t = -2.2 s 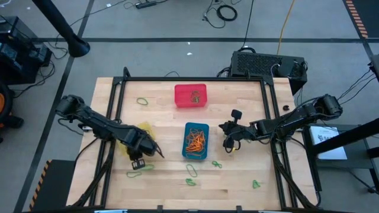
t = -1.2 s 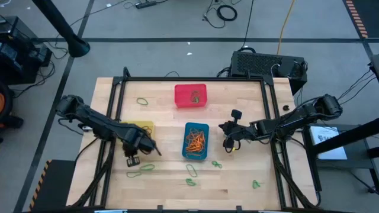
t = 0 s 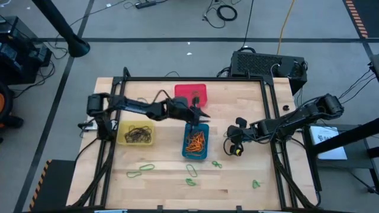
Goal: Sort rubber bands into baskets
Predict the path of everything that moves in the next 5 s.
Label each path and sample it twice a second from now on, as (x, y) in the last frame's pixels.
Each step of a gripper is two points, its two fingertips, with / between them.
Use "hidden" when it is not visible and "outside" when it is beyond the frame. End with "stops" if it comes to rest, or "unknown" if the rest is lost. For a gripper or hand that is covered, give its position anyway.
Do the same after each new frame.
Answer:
robot's left gripper: (210, 118)/(209, 122) (193, 112)/(192, 120) (186, 109)/(185, 117) (197, 121)/(195, 129) (206, 124)/(204, 132) (207, 129)/(205, 136) (206, 133)/(203, 141) (208, 131)/(205, 139) (209, 130)/(206, 137) (208, 132)/(208, 132) (192, 137)/(192, 137)
robot's right gripper: (228, 138)/(228, 138) (224, 139)/(225, 132) (225, 134)/(226, 131) (214, 124)/(214, 124) (204, 130)/(204, 130) (202, 132)/(202, 132) (203, 132)/(203, 132) (203, 130)/(203, 130) (203, 131)/(203, 131) (203, 134)/(203, 128) (207, 137)/(207, 128)

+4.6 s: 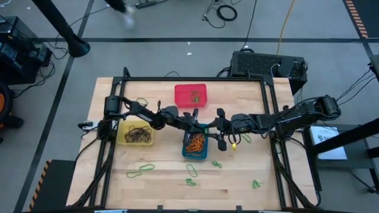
green rubber band: (206, 131) hidden hidden hidden hidden (187, 87) (188, 89) hidden hidden (179, 98) (179, 98)
robot's left gripper: (208, 132)/(208, 132) (181, 138)/(181, 138) (142, 131)/(142, 131) (141, 131)/(141, 131) (165, 108)/(165, 108) (182, 87)/(182, 87) (186, 87)/(186, 87) (187, 89)/(188, 92) (175, 87)/(176, 90) (148, 92)/(149, 95) (149, 100)/(150, 103)
robot's right gripper: (203, 134)/(203, 128) (208, 138)/(208, 128) (208, 138)/(208, 128) (210, 139)/(209, 129) (210, 131)/(210, 121) (211, 120)/(213, 111) (213, 122)/(216, 113) (215, 121)/(217, 113) (216, 115)/(218, 107) (213, 123)/(215, 114) (213, 122)/(214, 113)

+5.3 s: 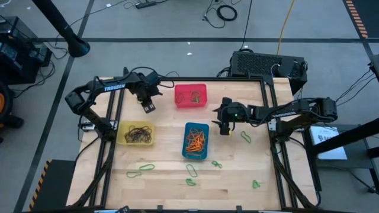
green rubber band: (142, 101) hidden hidden (142, 103) hidden hidden hidden hidden (188, 98) stops
robot's left gripper: (145, 101)/(147, 104) (144, 100)/(146, 106) (144, 104)/(146, 109) (149, 105)/(149, 105) (185, 98)/(185, 98) (196, 96)/(196, 96) (190, 90)/(193, 92) (196, 124)/(197, 126) (178, 148)/(176, 152) (185, 170)/(182, 174) (197, 189)/(194, 193)
robot's right gripper: (212, 121)/(213, 112) (212, 121)/(213, 112) (215, 123)/(219, 116) (214, 123)/(219, 117) (219, 126)/(223, 119) (219, 126)/(223, 119) (221, 127)/(225, 121) (223, 128)/(227, 121) (221, 141)/(223, 135) (214, 151)/(219, 147) (219, 174)/(221, 166)

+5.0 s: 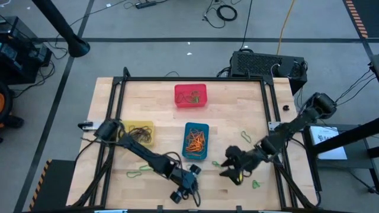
twisted green rubber band: hidden hidden hidden (195, 128) hidden hidden hidden (185, 100) stops
robot's left gripper: (197, 189)/(194, 193) (193, 181)/(191, 185) (188, 180)/(187, 181) (196, 145)/(196, 145) (185, 92)/(185, 92) (183, 93)/(183, 94) (179, 91)/(181, 96) (156, 116)/(158, 122) (144, 151)/(144, 158) (137, 171)/(136, 177) (136, 172)/(136, 178)
robot's right gripper: (219, 174)/(221, 166) (224, 176)/(226, 168) (223, 170)/(226, 163) (224, 170)/(227, 161) (217, 150)/(223, 145) (212, 143)/(218, 138) (211, 142)/(215, 134) (212, 137)/(214, 128) (211, 132)/(213, 123) stops

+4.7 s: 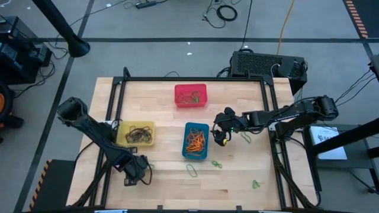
green rubber band: hidden hidden hidden hidden (182, 98) (191, 93) (193, 93) hidden (186, 98) stops
robot's left gripper: (136, 166)/(136, 173) (136, 171)/(135, 178) (140, 177)/(140, 178) (166, 144)/(166, 144) (185, 90)/(185, 90) (191, 93)/(191, 93) (188, 91)/(190, 92) (185, 91)/(188, 93) (190, 99)/(192, 101) (176, 95)/(178, 98) (171, 103)/(174, 107)
robot's right gripper: (211, 131)/(214, 123) (210, 130)/(214, 122) (210, 130)/(214, 123) (210, 130)/(213, 123) (209, 134)/(213, 127) (208, 133)/(214, 128) (209, 137)/(215, 132) (224, 132)/(230, 126) (243, 135)/(250, 129) (244, 142)/(251, 136) (246, 141)/(247, 141)

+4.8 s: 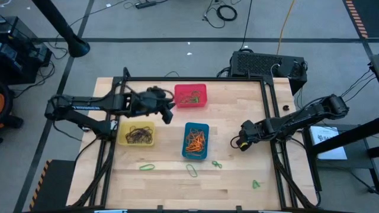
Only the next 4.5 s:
green rubber band: hidden hidden (213, 120) (212, 120) (211, 122) (211, 127) (208, 131) (205, 133) (205, 130) hidden
robot's left gripper: (174, 99)/(176, 102) (183, 115)/(183, 118) (200, 121)/(200, 123) (210, 125)/(210, 126) (209, 128)/(209, 130) (209, 128)/(209, 129) (209, 127)/(209, 128) (208, 129)/(208, 131) (208, 127)/(208, 127) (206, 113)/(206, 113)
robot's right gripper: (245, 142)/(250, 139) (237, 140)/(237, 140) (216, 127)/(216, 127) (209, 125)/(209, 125) (210, 128)/(210, 128) (210, 133)/(210, 133) (207, 136)/(207, 136) (206, 137)/(206, 137) (206, 137)/(206, 137) (207, 139)/(209, 134)

